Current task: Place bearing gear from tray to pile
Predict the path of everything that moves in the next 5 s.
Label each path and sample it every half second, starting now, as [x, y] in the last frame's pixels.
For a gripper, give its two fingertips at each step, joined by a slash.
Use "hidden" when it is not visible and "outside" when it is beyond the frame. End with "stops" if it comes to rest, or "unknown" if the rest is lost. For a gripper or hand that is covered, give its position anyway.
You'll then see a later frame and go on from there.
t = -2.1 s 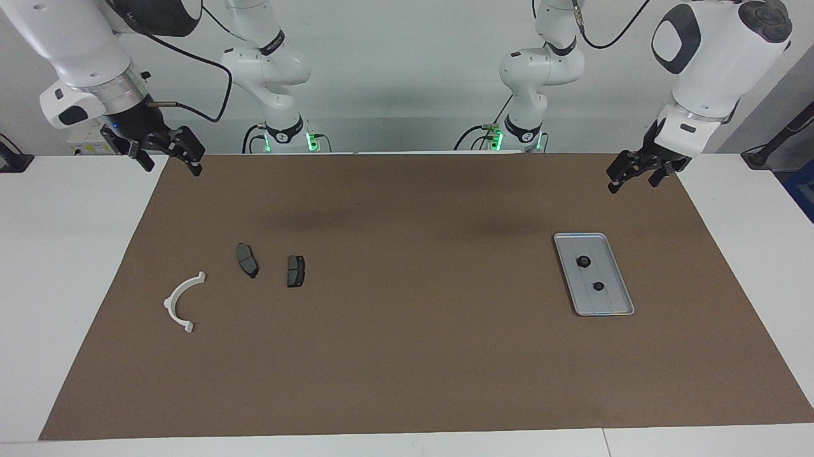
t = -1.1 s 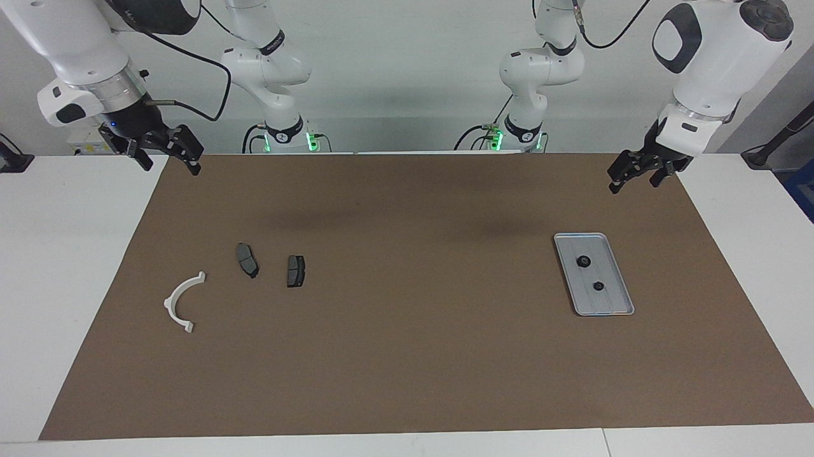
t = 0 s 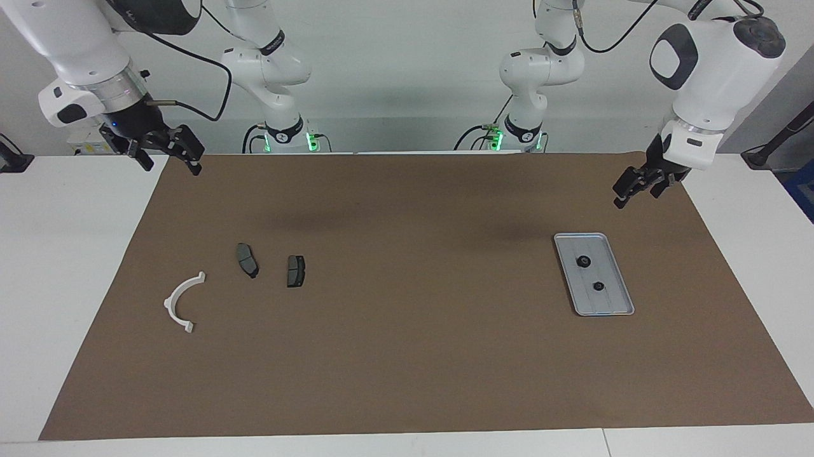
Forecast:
larger black bearing gear: [582, 261] [582, 261] [582, 261] [582, 261] [582, 261] [582, 261] [582, 261] [582, 261] [582, 261] [577, 259] [535, 263]
robot's left gripper: [622, 204]/[655, 194] [607, 230]/[638, 220] [587, 249]/[612, 239] [579, 259]/[601, 249] [577, 263]/[597, 255] [578, 264]/[597, 256] [578, 266]/[597, 258] [579, 267]/[592, 262] [581, 266]/[591, 262] [581, 265]/[592, 260] [535, 269]/[544, 262]
robot's right gripper: [151, 168]/[196, 172] [142, 170]/[186, 175] [145, 176]/[189, 181] [141, 179]/[185, 185] [143, 188]/[187, 193] [143, 203]/[188, 208] [148, 210]/[193, 214] [151, 217]/[196, 222] [174, 240]/[219, 243] [196, 254]/[242, 254] [204, 255]/[249, 254]

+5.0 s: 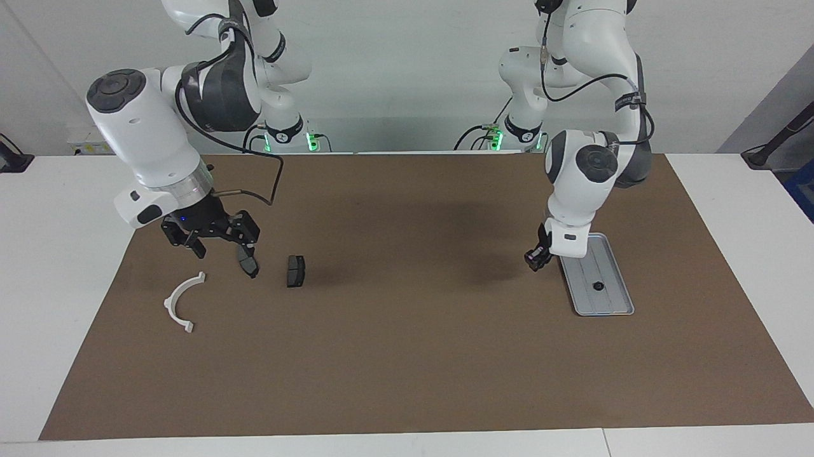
larger black bearing gear: [534, 263] [480, 260] [445, 269] stops
robot's left gripper: [534, 269]/[543, 262] [460, 268]/[469, 261] [447, 276]/[456, 270] [442, 280]/[464, 264] [481, 286]/[500, 268] [553, 288]/[574, 273] [593, 287]/[613, 276] [592, 288]/[610, 280] stops
robot's right gripper: [204, 255]/[249, 254] [222, 257]/[267, 253] [216, 260]/[261, 256] [211, 261]/[257, 258] [249, 264]/[294, 260] [309, 260]/[352, 251] [367, 268]/[404, 257] [386, 272]/[421, 262] [408, 262]/[441, 252] [422, 271]/[456, 262] [436, 278]/[471, 270]

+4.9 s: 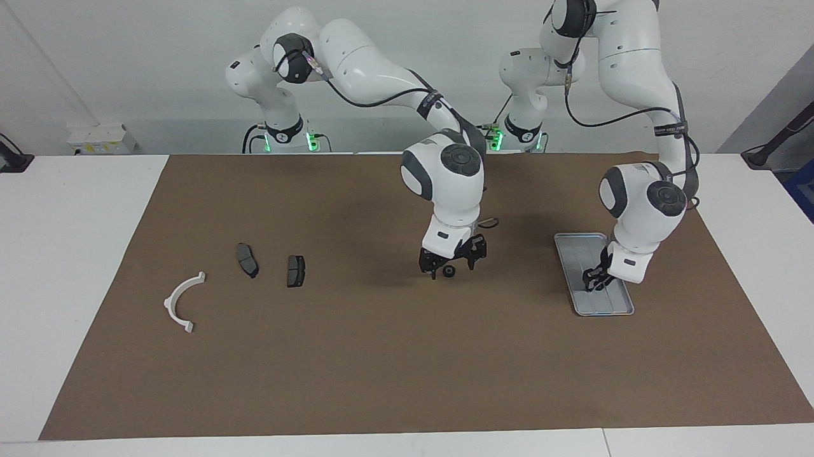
larger black bearing gear: [449, 270] [449, 270] [449, 270] [449, 270] [449, 270] [449, 270] [449, 270] [449, 270] [447, 272] [423, 276] [374, 279]
robot's right gripper: [435, 277]/[469, 269] [436, 283]/[470, 275] [436, 276]/[469, 268] [429, 276]/[462, 269] [435, 273]/[468, 266] [434, 273]/[466, 267] [434, 275]/[462, 270] [442, 275]/[456, 272] [442, 274]/[456, 272] [431, 281]/[445, 279] [388, 280]/[404, 279]

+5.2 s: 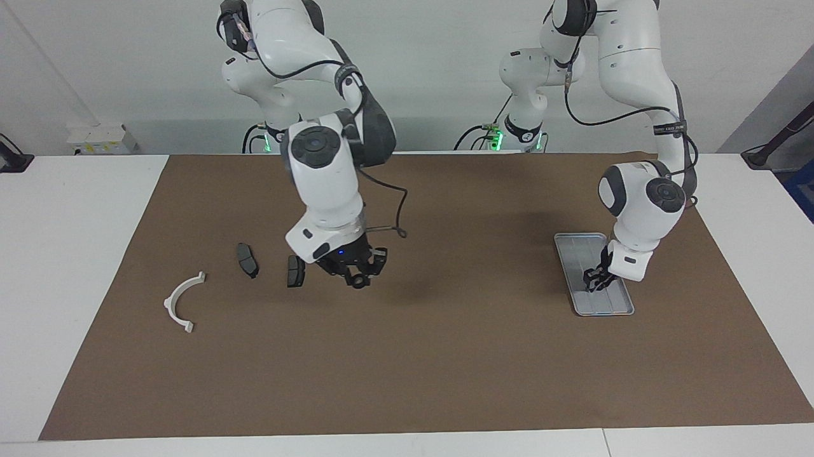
larger black bearing gear: [359, 281] [259, 273] [206, 275] [201, 288] [214, 302] [226, 315] [234, 316] [240, 314] stops
smaller black bearing gear: [598, 286] [596, 286] [575, 279] [529, 273] [478, 273] [446, 275] [448, 278] stops
robot's left gripper: [593, 289]/[607, 284] [596, 289]/[604, 286] [583, 284]/[590, 280] [517, 276]/[523, 270] [451, 270]/[456, 264] [449, 281]/[455, 275] [452, 284]/[457, 279] [448, 287]/[462, 272] [482, 296]/[500, 270] [553, 264]/[574, 240] [601, 217]/[629, 197]
robot's right gripper: [354, 282]/[370, 282] [231, 270]/[248, 270] [177, 274]/[192, 274] [196, 293]/[211, 292] [209, 309]/[225, 309] [221, 320]/[235, 319] [233, 317]/[246, 316] [233, 316]/[248, 315] [229, 316]/[252, 315] [223, 312]/[263, 307] [183, 282]/[228, 278]

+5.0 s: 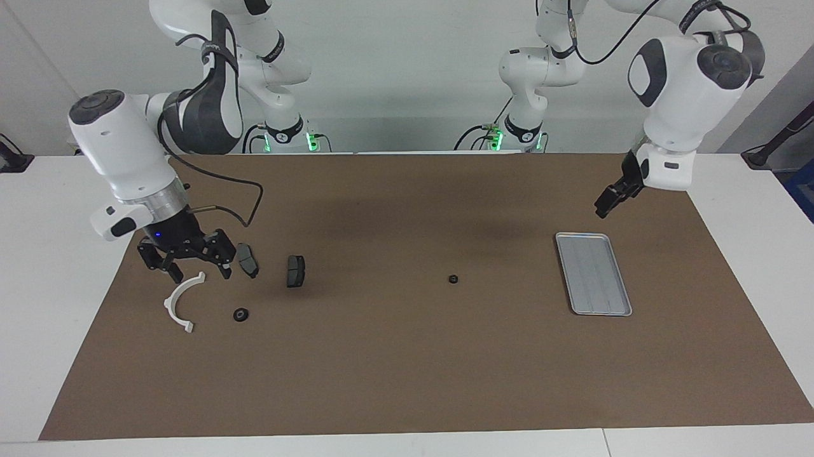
robot's left gripper: [602, 216]/[630, 196] [622, 177]/[654, 162] [624, 196]/[655, 184] [615, 203]/[647, 192] [612, 203]/[644, 192] [601, 202]/[634, 193] [603, 201]/[636, 191] [602, 204]/[636, 195] stops
robot's right gripper: [182, 281]/[227, 277] [188, 216]/[231, 215] [249, 202]/[293, 205] [344, 224]/[387, 221] [386, 257]/[426, 251] [418, 282]/[457, 277] [435, 281]/[473, 276] [439, 281]/[476, 276] [436, 284]/[472, 280] [442, 285]/[477, 280] [433, 288]/[467, 286]

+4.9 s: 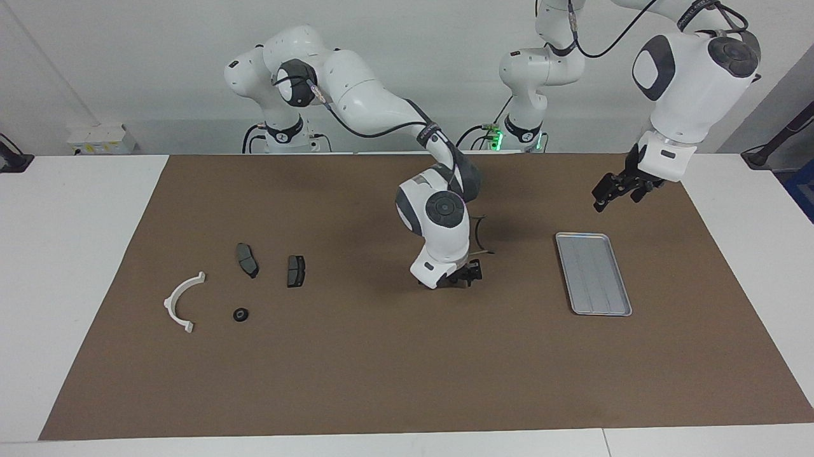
smaller black bearing gear: [453, 279] [453, 279] [453, 279] [453, 280] [448, 281] [425, 284] [327, 284] [245, 277] [243, 286] [242, 300] [252, 307]
robot's right gripper: [434, 287]/[468, 284] [433, 285]/[467, 283] [439, 283]/[467, 281] [449, 283]/[459, 282] [443, 287]/[453, 286] [411, 288]/[423, 288] [288, 287]/[301, 287] [237, 279]/[248, 280] [236, 289]/[248, 289] [236, 302]/[248, 302] [246, 310]/[257, 311]

